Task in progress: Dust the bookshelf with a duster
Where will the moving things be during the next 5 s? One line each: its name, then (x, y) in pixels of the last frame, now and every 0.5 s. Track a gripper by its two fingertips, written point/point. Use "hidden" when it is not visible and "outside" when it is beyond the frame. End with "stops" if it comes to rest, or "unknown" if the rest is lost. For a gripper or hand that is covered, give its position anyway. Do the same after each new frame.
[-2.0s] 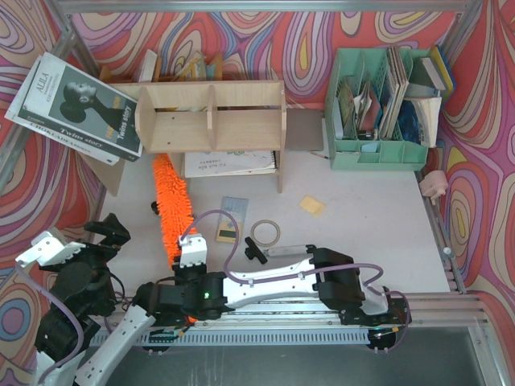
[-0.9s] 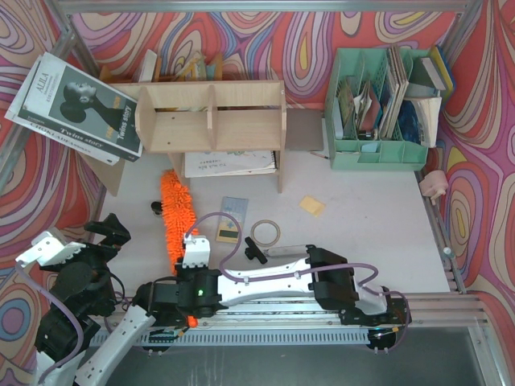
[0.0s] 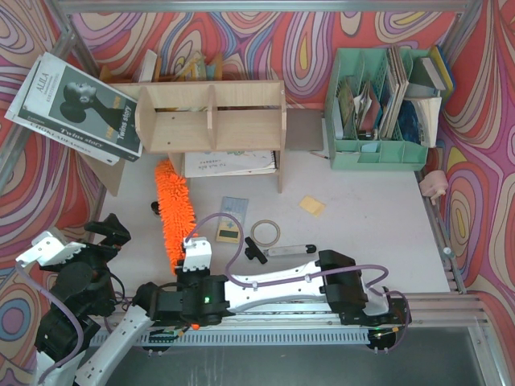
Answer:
orange fluffy duster: (179, 234) (170, 235) (161, 236) (151, 237) (144, 235) (138, 232) (148, 232) (143, 229) (142, 225) (151, 222) (145, 218)
robot's right gripper: (183, 276)/(192, 275) (172, 278)/(180, 275) (157, 279)/(164, 275) (167, 274)/(174, 271) (164, 277)/(171, 273) (158, 275)/(166, 271) (167, 272)/(174, 269) (163, 270)/(170, 266) (162, 269)/(170, 266) (167, 264)/(174, 261) (157, 257)/(165, 254)

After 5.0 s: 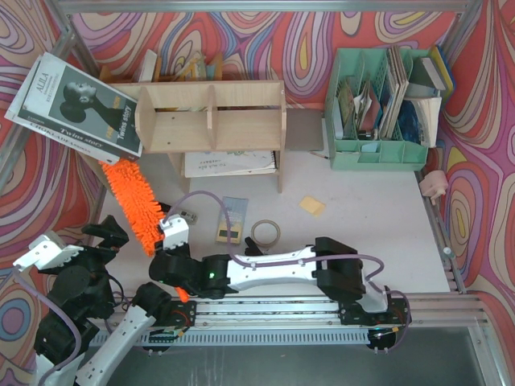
orange fluffy duster: (145, 218) (147, 219) (147, 216) (148, 217) (149, 217) (151, 218) (150, 216) (148, 213) (148, 215) (150, 223) (152, 230)
robot's right gripper: (157, 256)/(165, 253) (165, 260)/(172, 258) (155, 242)/(162, 239) (166, 259)/(173, 256) (152, 232)/(159, 229) (165, 254)/(172, 251) (152, 228)/(159, 225) (164, 252)/(171, 250) (147, 237)/(154, 234) (160, 264)/(167, 260) (168, 267)/(174, 262)

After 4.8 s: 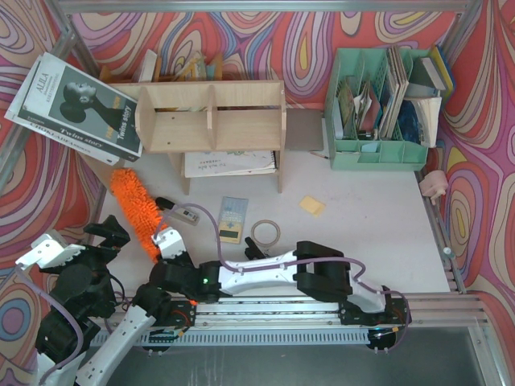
orange fluffy duster: (151, 229) (153, 230) (157, 233) (174, 241) (188, 250) (221, 208) (288, 148) (294, 151) (301, 154) (296, 190) (299, 179)
robot's right gripper: (167, 266)/(173, 262) (168, 262)/(175, 257) (180, 273)/(186, 267) (208, 277)/(213, 271) (240, 290)/(244, 282) (261, 261)/(267, 254) (302, 218)/(311, 216) (303, 189)/(311, 188) (299, 200)/(307, 200) (294, 226)/(301, 226) (297, 218)/(304, 217)

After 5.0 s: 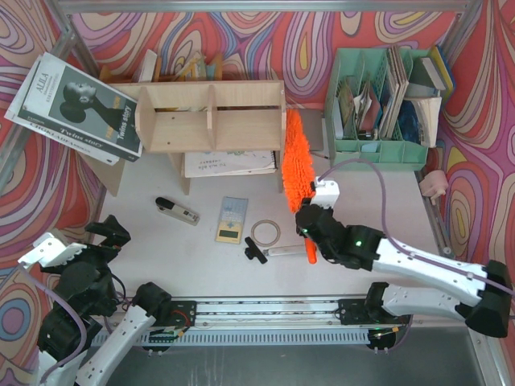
orange fluffy duster: (299, 179) (301, 169) (297, 189) (300, 166) (304, 111) (285, 114) (261, 127) (245, 138) (230, 147) (200, 161) (154, 183)
robot's left gripper: (84, 237)/(112, 216) (85, 237)/(112, 215) (86, 236)/(113, 215) (87, 235)/(115, 214) (106, 223)/(136, 206) (144, 192)/(175, 183) (191, 165)/(221, 163) (224, 143)/(249, 143) (245, 141)/(247, 141) (228, 159)/(229, 158) (171, 178)/(172, 175)
robot's right gripper: (297, 216)/(304, 215) (297, 212)/(304, 212) (297, 243)/(304, 242) (297, 204)/(305, 203) (314, 176)/(322, 175) (302, 189)/(309, 186) (292, 199)/(298, 194) (284, 208)/(290, 202) (281, 216)/(286, 210) (278, 223)/(283, 216) (285, 213)/(299, 201)

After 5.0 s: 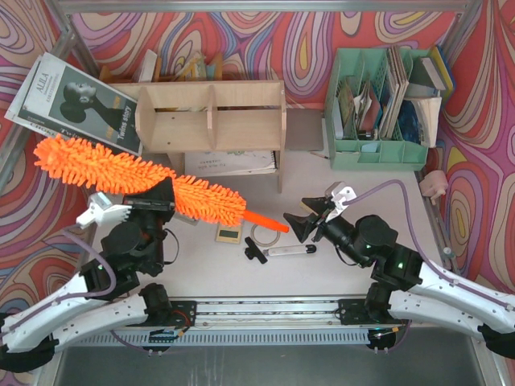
orange fluffy duster: (151, 184) (146, 207) (159, 222) (178, 228) (186, 230) (191, 232) stops
robot's left gripper: (169, 179)/(170, 177) (157, 206)/(158, 203) (167, 216)/(167, 213) (183, 223)/(183, 220) (187, 228)/(187, 218) (181, 238)/(180, 214) (158, 230)/(171, 208) (153, 202)/(180, 190) (143, 209)/(169, 198) (148, 201)/(174, 192) (145, 203)/(172, 194)
robot's right gripper: (285, 213)/(300, 200) (278, 216)/(303, 197) (276, 215)/(302, 198) (275, 218)/(301, 201) (274, 220)/(299, 203) (279, 217)/(306, 202) (301, 199)/(332, 195) (312, 184)/(342, 186) (334, 179)/(365, 184) (339, 178)/(369, 184) (338, 177)/(367, 184)

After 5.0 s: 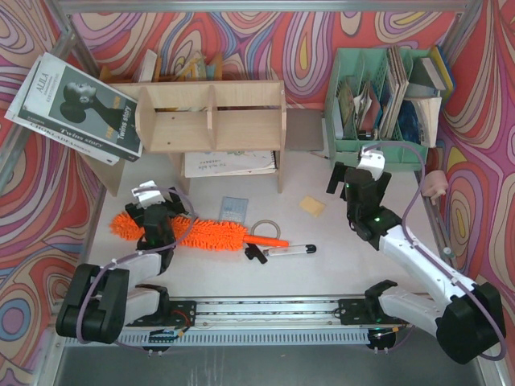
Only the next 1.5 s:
robot's right gripper: (338, 177)/(367, 183) (342, 179)/(371, 185) (341, 191)/(367, 194) (337, 188)/(362, 189)

